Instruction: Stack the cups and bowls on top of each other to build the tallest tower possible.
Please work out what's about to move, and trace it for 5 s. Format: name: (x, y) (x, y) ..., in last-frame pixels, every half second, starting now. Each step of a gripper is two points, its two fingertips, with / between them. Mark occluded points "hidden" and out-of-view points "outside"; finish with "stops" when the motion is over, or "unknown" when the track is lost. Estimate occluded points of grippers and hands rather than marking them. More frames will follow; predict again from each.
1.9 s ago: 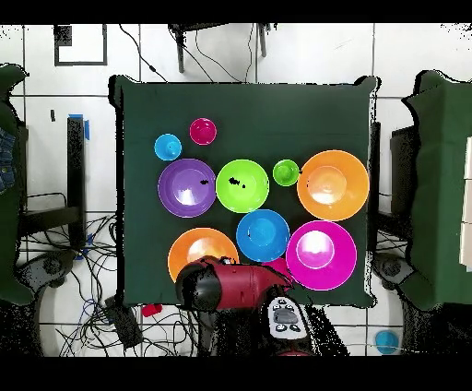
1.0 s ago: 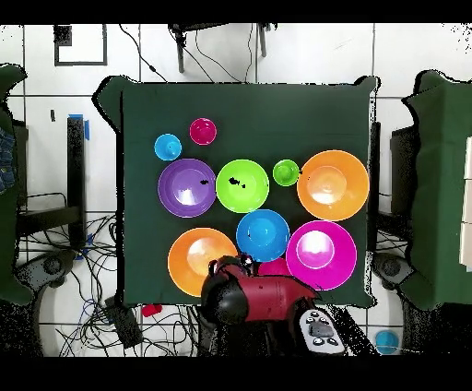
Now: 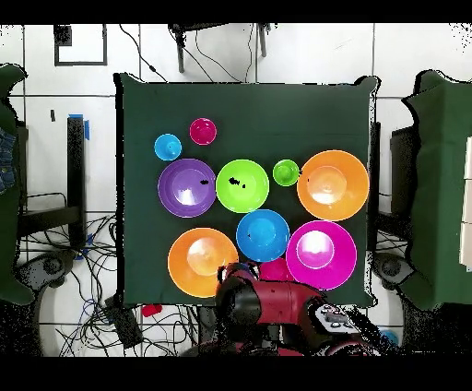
large orange bowl: (203, 262) (205, 261) (210, 265) (207, 276) (204, 276) (200, 273) (202, 277) (199, 274) (193, 262) (192, 246) (190, 236)
gripper: (233, 264)/(246, 262) (230, 269)/(244, 268) (227, 277)/(240, 276) (226, 279)/(239, 279) (227, 278)/(237, 277) (230, 280)/(231, 280) (233, 282)/(233, 282) (230, 277)/(230, 277) (224, 267)/(224, 267) (221, 249)/(221, 249) (221, 239)/(221, 239)

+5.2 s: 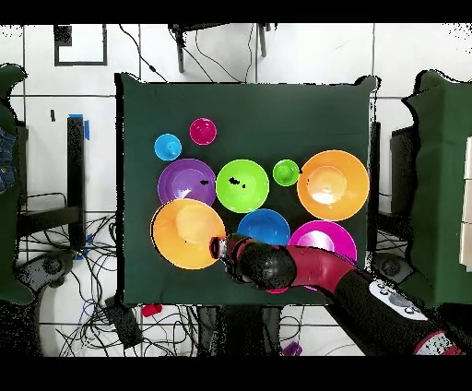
large orange bowl: (189, 234) (176, 233) (187, 219) (204, 202) (224, 190) (240, 184) (246, 188) (243, 189) (239, 188) (235, 184) (235, 184)
gripper: (219, 238)/(219, 238) (209, 237)/(209, 237) (218, 227)/(218, 227) (236, 210)/(236, 210) (255, 198)/(255, 198) (270, 193)/(270, 193) (274, 197)/(274, 197) (272, 200)/(272, 200) (263, 197)/(266, 196) (252, 195)/(264, 192) (252, 193)/(263, 191)

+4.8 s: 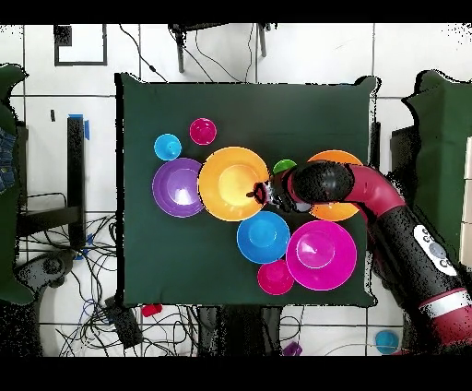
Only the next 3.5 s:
gripper: (252, 194)/(263, 192) (253, 191)/(265, 188) (264, 189)/(276, 185) (273, 193)/(285, 188) (278, 190)/(291, 185) (285, 193)/(297, 187) (277, 209)/(287, 200) (269, 219)/(276, 207)

